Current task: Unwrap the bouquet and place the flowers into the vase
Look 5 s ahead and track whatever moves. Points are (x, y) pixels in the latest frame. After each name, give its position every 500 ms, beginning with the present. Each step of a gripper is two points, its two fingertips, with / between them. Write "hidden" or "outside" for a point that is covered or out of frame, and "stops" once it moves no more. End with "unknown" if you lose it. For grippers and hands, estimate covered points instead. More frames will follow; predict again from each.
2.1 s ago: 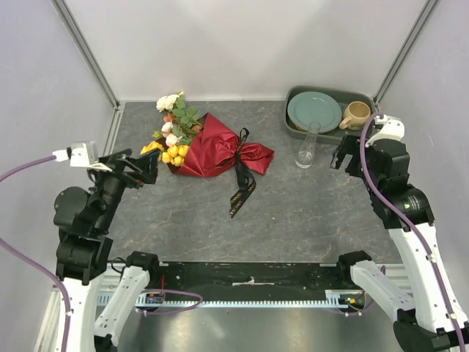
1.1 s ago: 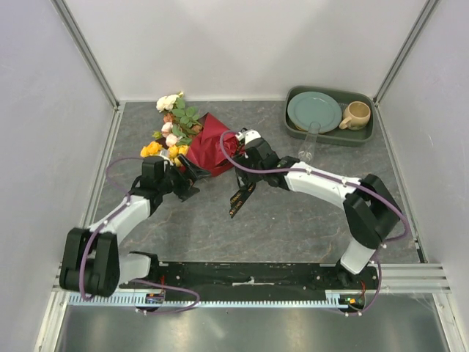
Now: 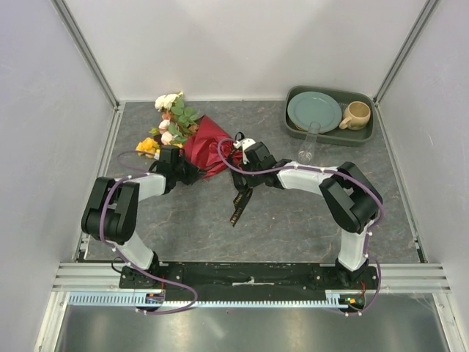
red wrapping paper: (215, 153) (209, 159) (206, 162) (205, 163) (205, 163) (206, 163) stops
black ribbon with gold lettering: (240, 180) (234, 193) (231, 198) (231, 197) (230, 197) (228, 191) (228, 189) (228, 187) stops
robot's left gripper: (205, 172)/(205, 172) (186, 184)/(199, 173) (205, 210)/(213, 206) (219, 225)/(225, 222) (209, 213)/(217, 209) (204, 203)/(214, 198) (203, 203)/(206, 201) (207, 205)/(216, 200) (211, 197)/(218, 193) (214, 190)/(220, 187) (210, 206)/(216, 203)
robot's right gripper: (247, 181)/(247, 181) (232, 195)/(232, 195) (227, 205)/(236, 201) (238, 228)/(249, 219) (242, 206)/(242, 206) (241, 178)/(241, 178) (238, 164)/(238, 164) (238, 150)/(238, 150) (234, 152)/(234, 152) (231, 149)/(231, 149) (232, 142)/(232, 142)

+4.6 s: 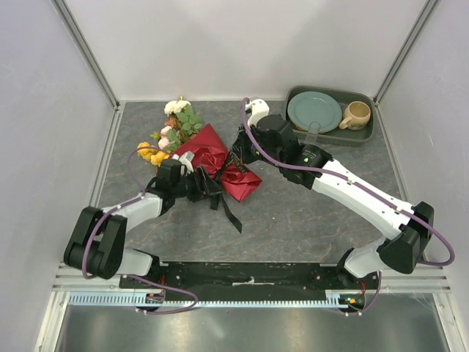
bunch of flowers: (174, 138) (174, 138) (174, 138) (174, 138) (178, 141) (181, 145) stops
red wrapping paper: (210, 162) (210, 161) (210, 161) (210, 161) (210, 167) (211, 173) (218, 175) stops
black ribbon with gold lettering: (227, 185) (227, 183) (226, 183) (226, 183) (224, 180) (222, 180) (223, 184) (217, 187) (231, 180) (230, 186) (227, 189)
robot's left gripper: (213, 194)/(222, 190) (214, 210)/(219, 208) (222, 216)/(229, 214) (226, 212)/(231, 210) (227, 210)/(227, 210) (203, 225)/(203, 225) (165, 219)/(165, 219) (116, 203)/(116, 203) (155, 202)/(155, 202) (186, 209)/(186, 209) (201, 197)/(213, 196)
robot's right gripper: (231, 148)/(231, 148) (232, 141)/(232, 141) (233, 142)/(233, 142) (232, 142)/(232, 142) (232, 140)/(232, 140) (250, 114)/(250, 114) (252, 107)/(252, 107) (254, 97)/(254, 97) (272, 63)/(272, 63) (253, 97)/(253, 97) (248, 130)/(267, 126)

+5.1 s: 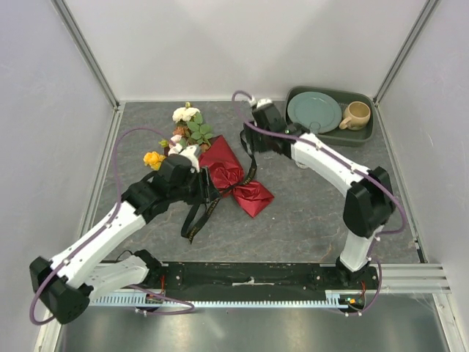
robot's left gripper: (210, 195)/(219, 194) (232, 188)/(233, 187) (234, 185)/(236, 185) (233, 184)/(237, 183) (236, 184)/(236, 184) (231, 183)/(231, 183) (232, 180)/(232, 180) (228, 178)/(228, 178) (231, 181)/(234, 181) (229, 186)/(233, 186) (233, 182)/(233, 182)
robot's right gripper: (249, 147)/(264, 144) (250, 193)/(250, 193) (249, 193)/(249, 193) (248, 194)/(248, 194) (248, 195)/(248, 195) (242, 190)/(242, 190) (234, 183)/(234, 183) (239, 192)/(239, 192) stops

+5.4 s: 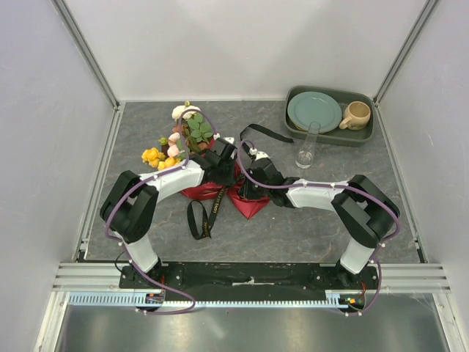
robot's left gripper: (232, 182)/(233, 182) (230, 180)/(230, 180) (224, 175)/(224, 175) (217, 184)/(218, 184) (218, 185)/(219, 185) (218, 190)/(220, 190) (218, 193)/(222, 192) (218, 193)/(222, 192) (218, 193)/(222, 192) (217, 194)/(221, 193) (214, 192)/(218, 191)
robot's right gripper: (239, 194)/(239, 194) (240, 192)/(240, 192) (239, 192)/(239, 192) (224, 184)/(226, 184) (225, 188)/(229, 187) (227, 187)/(230, 186) (230, 185)/(233, 184) (224, 186)/(229, 185) (222, 187)/(227, 186) (224, 187)/(224, 187) (223, 185)/(223, 185)

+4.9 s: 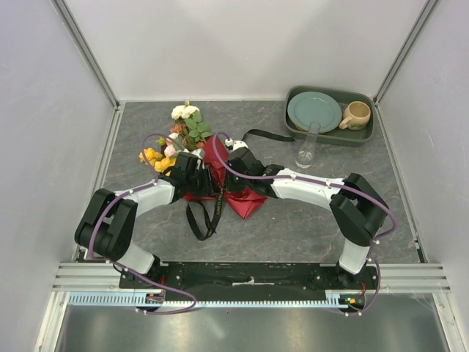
black ribbon with gold lettering: (224, 185) (223, 184) (222, 183) (222, 183) (222, 183) (222, 184) (222, 184) (221, 180) (226, 169) (235, 155) (284, 162)
robot's left gripper: (215, 192)/(219, 191) (211, 192)/(215, 190) (209, 181)/(213, 179) (208, 183)/(212, 181) (207, 186)/(211, 184) (206, 186)/(211, 184) (206, 187)/(211, 186) stops
robot's right gripper: (223, 186)/(223, 186) (221, 179)/(221, 179) (216, 183)/(221, 182) (216, 189)/(221, 187) (213, 188)/(214, 188) (212, 190)/(213, 189) (213, 193)/(214, 192) (210, 188)/(210, 188) (208, 169)/(208, 169) (227, 99)/(227, 99) (317, 78)/(317, 78)

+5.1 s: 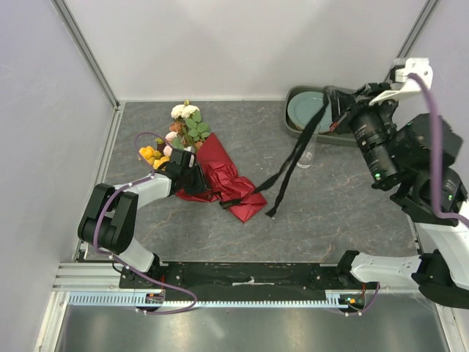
red wrapping paper: (219, 178) (219, 178) (219, 178) (219, 178) (221, 179) (221, 179) (222, 179) (222, 179) (222, 178) (222, 176) (228, 172)
black ribbon with gold lettering: (289, 163) (324, 180) (364, 189) (383, 203) (369, 202) (371, 206) (373, 203) stops
robot's left gripper: (205, 190)/(209, 188) (205, 190)/(210, 188) (205, 189)/(210, 188) (205, 190)/(210, 188) (206, 188)/(212, 186) (206, 183)/(215, 180) (195, 179)/(210, 175) (190, 184)/(205, 180) (186, 188)/(201, 184) (185, 185)/(200, 180) (197, 199)/(210, 194)
robot's right gripper: (326, 85)/(326, 85) (406, 98)/(406, 98) (468, 77)/(468, 77) (460, 86)/(460, 86) (424, 152)/(424, 152) (400, 187)/(403, 194) (351, 162)/(370, 181) (238, 210)/(260, 198) (227, 210)/(239, 196) (241, 190)/(245, 186) (263, 161)/(282, 155)

